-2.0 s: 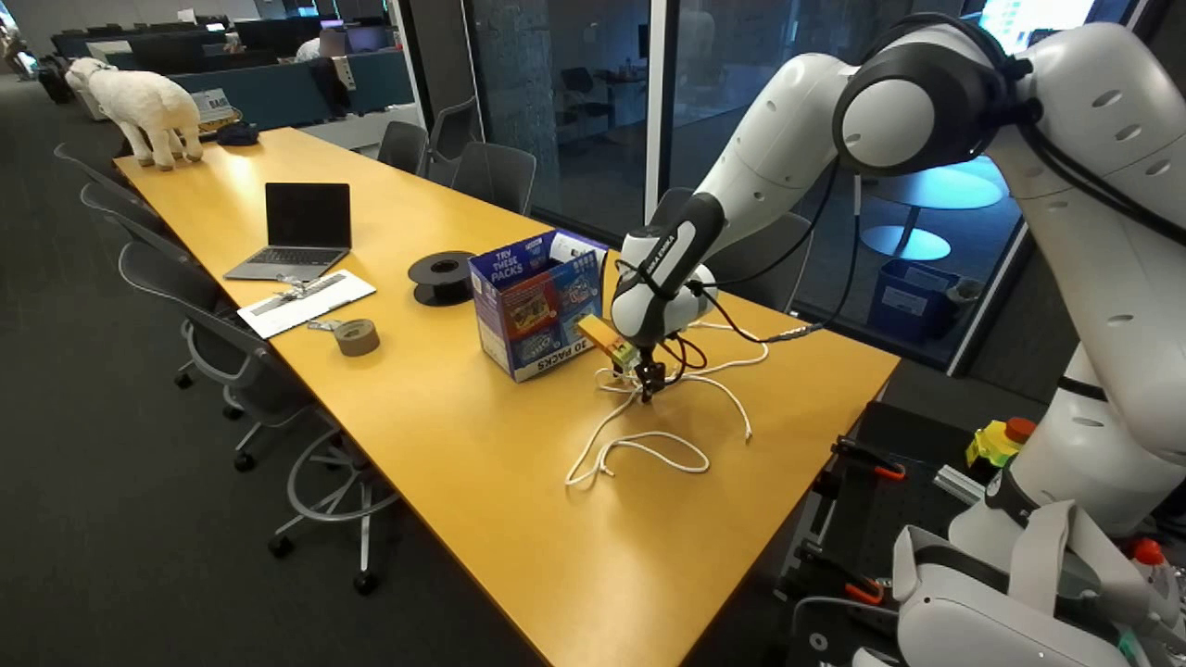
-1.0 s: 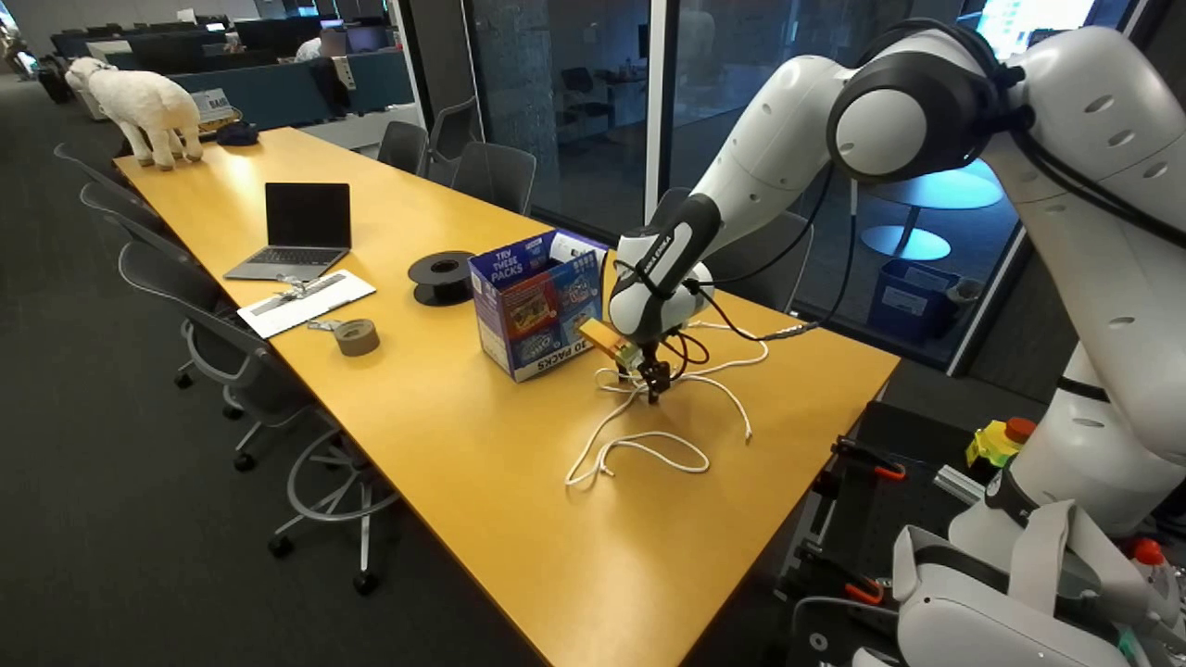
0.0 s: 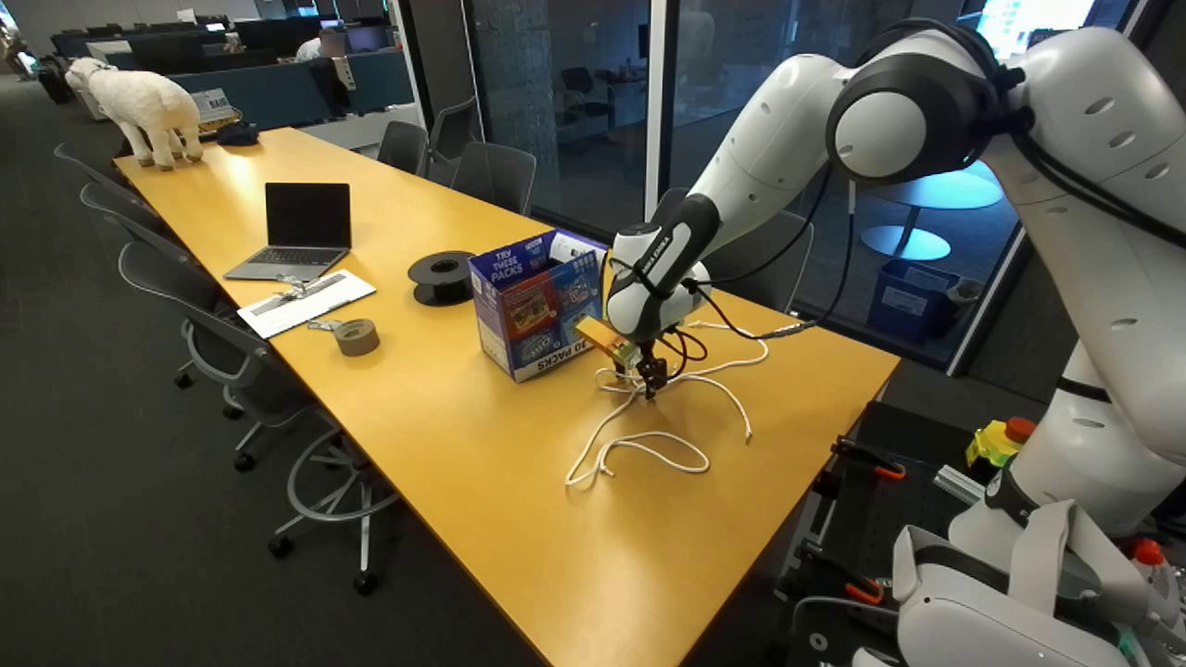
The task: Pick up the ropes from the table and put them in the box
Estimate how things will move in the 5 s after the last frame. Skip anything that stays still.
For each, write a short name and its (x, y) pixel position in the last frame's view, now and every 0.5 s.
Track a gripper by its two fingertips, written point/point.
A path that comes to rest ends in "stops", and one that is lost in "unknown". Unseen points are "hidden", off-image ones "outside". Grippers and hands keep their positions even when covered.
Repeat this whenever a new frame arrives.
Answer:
long white rope: (649, 428) (648, 428) (645, 426) (638, 405) (631, 384) (609, 321) (583, 264) (570, 238) (562, 221) (554, 204) (549, 204)
short white rope: (680, 359) (680, 360) (678, 361) (657, 340) (637, 320) (595, 248) (566, 169) (551, 132) (540, 110) (529, 88) (522, 79)
gripper: (651, 396)/(623, 376) (645, 390)/(631, 381) (641, 385)/(638, 383) (627, 357)/(623, 355) (601, 286)/(597, 284) (572, 178)/(568, 175) (552, 85)/(547, 81) (534, 27)/(529, 22) outside outside outside

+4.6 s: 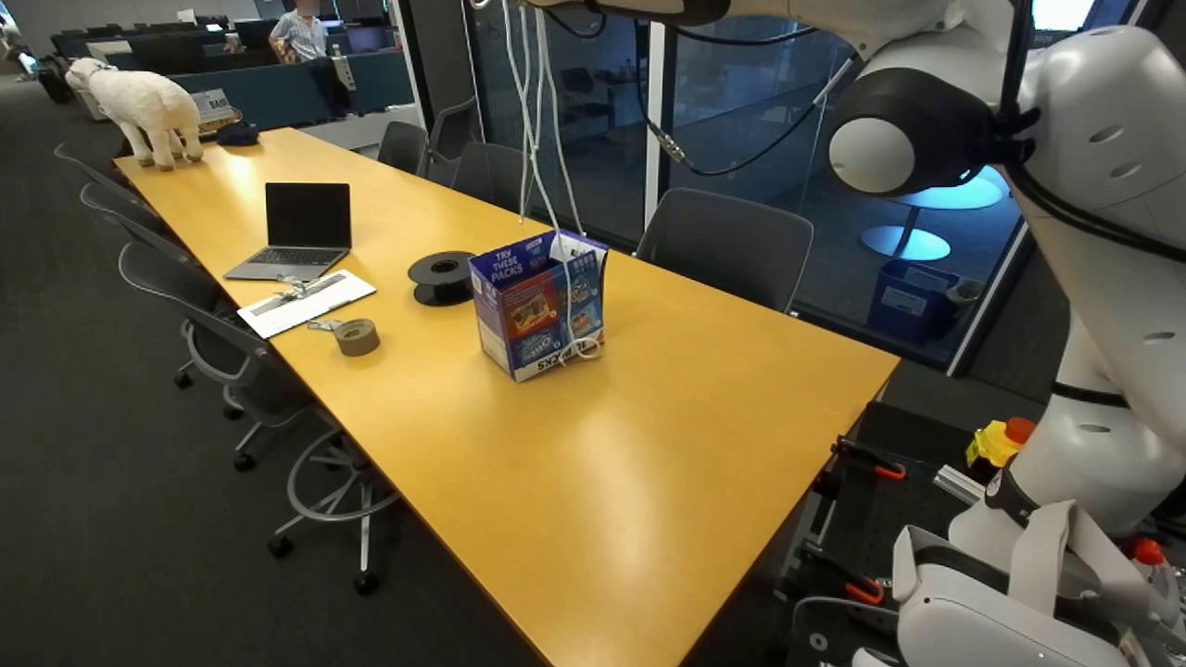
long white rope: (552, 200) (548, 204) (543, 212) (538, 230) (536, 253) (536, 279) (538, 302) (543, 328) (547, 347) (549, 356) (550, 361)
short white rope: (526, 83) (521, 78) (516, 79) (516, 104) (519, 142) (516, 178) (518, 208) (524, 237) (529, 259) (530, 267) hidden
gripper: outside outside outside (498, 4)/(494, 1) (505, 58)/(502, 55) (500, 110)/(496, 108) (507, 165)/(504, 163) (521, 213)/(518, 212) (533, 248)/(530, 247) (541, 256)/(531, 253) (543, 245)/(510, 237)

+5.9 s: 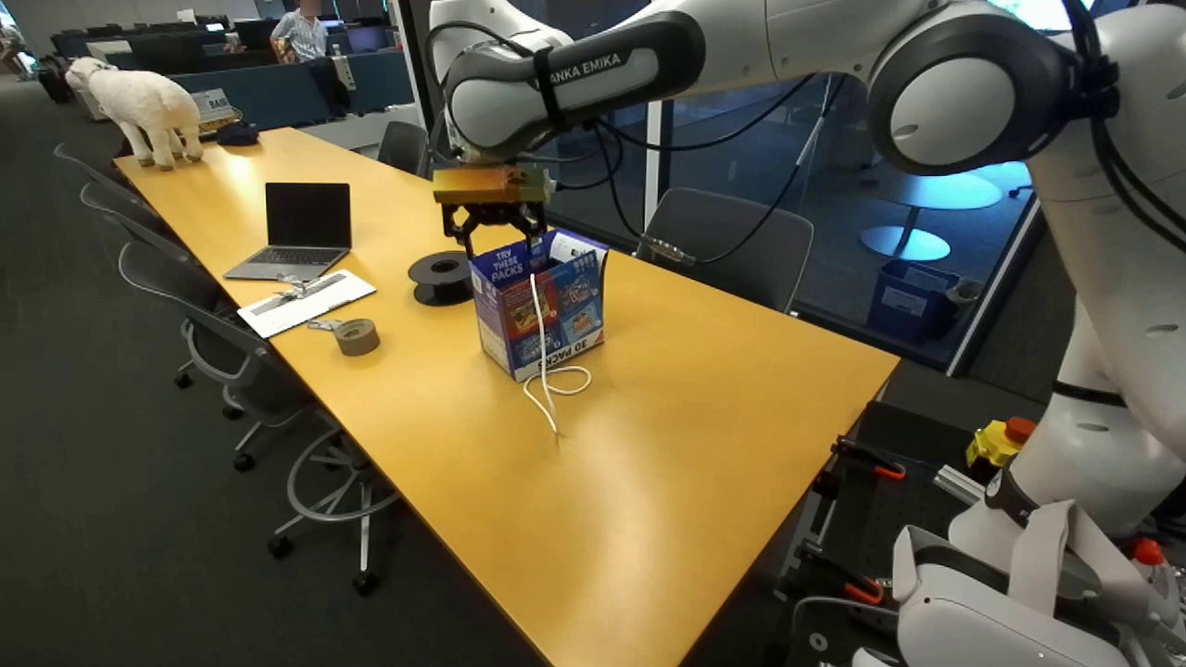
gripper: (530, 254)/(476, 257) (569, 321)/(521, 338) (596, 354)/(556, 369) (596, 357)/(563, 373) (589, 360)/(562, 377) (586, 353)/(560, 370) (583, 344)/(555, 359) (571, 345)/(541, 358) (556, 385)/(525, 402) stops

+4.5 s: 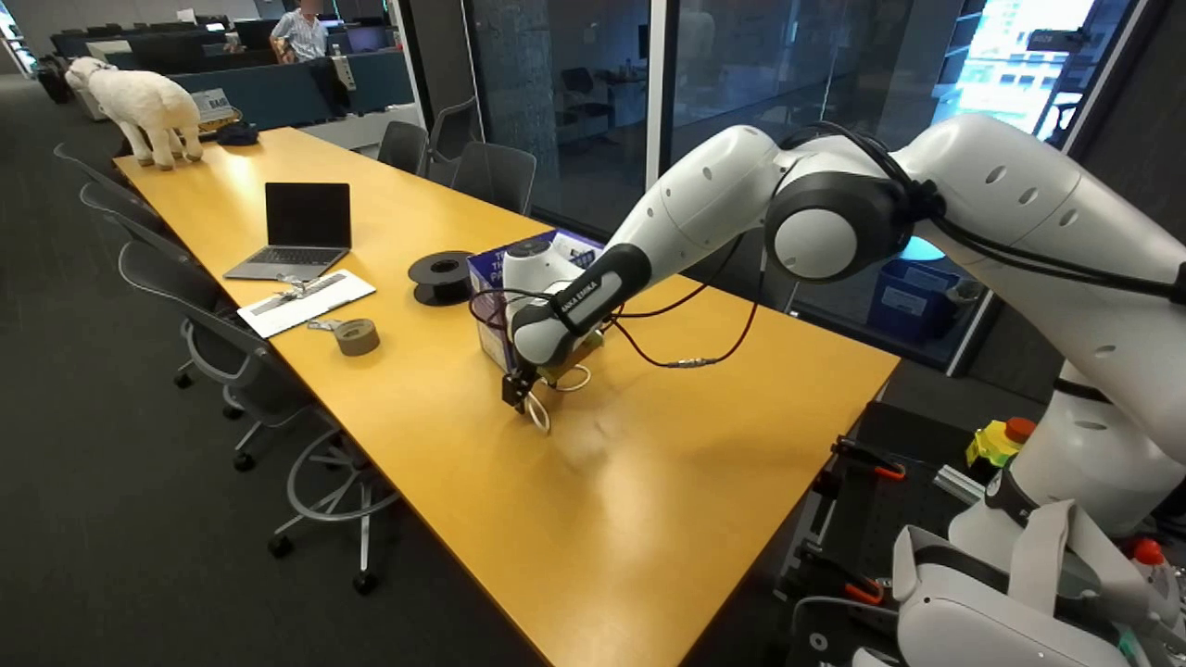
gripper: (552, 386)/(523, 410) (552, 381)/(524, 408) (565, 367)/(535, 390) (567, 373)/(535, 392) (564, 375)/(534, 395) (561, 376)/(532, 396) (560, 376)/(532, 396) (559, 378)/(533, 397) (551, 384)/(541, 392) (548, 386)/(544, 388) (535, 390)/(532, 392)

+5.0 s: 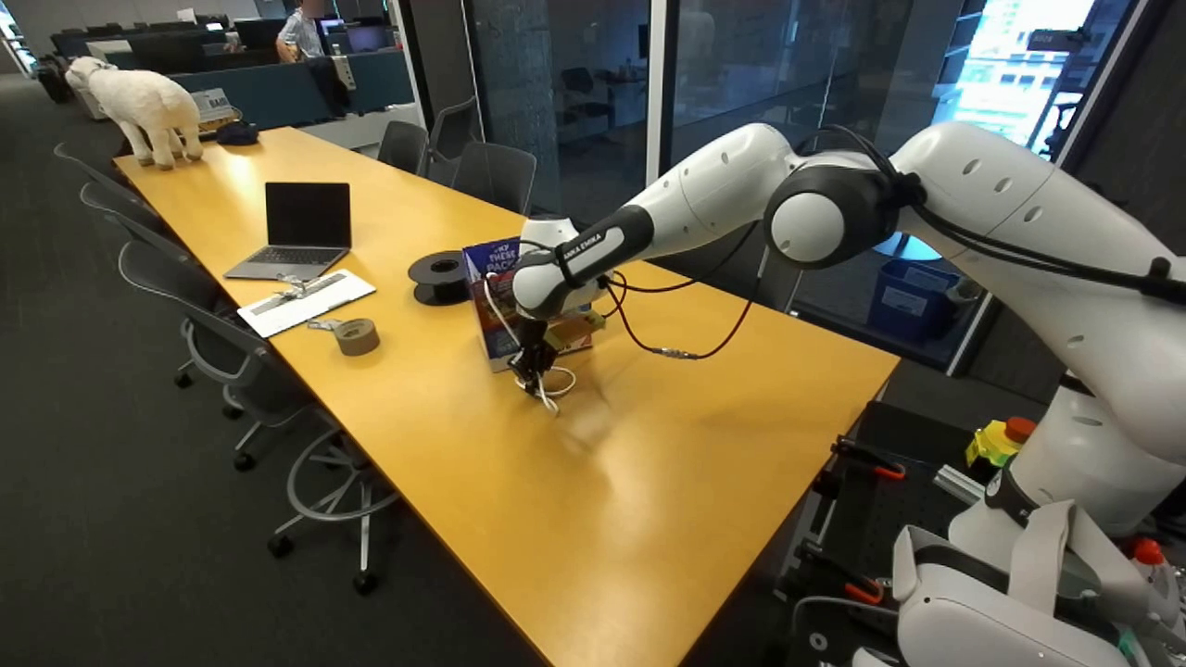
long white rope: (532, 361) (526, 324) (525, 284) (531, 240) (537, 195) (534, 220) hidden hidden hidden hidden hidden
gripper: (535, 390)/(532, 392) (519, 324)/(516, 324) (503, 226)/(499, 225) (501, 142)/(496, 142) (519, 116)/(514, 116) (531, 164)/(527, 164) (546, 203)/(537, 204) (574, 214)/(543, 222) (608, 202)/(572, 216) (635, 208)/(600, 223) (659, 188)/(624, 203)

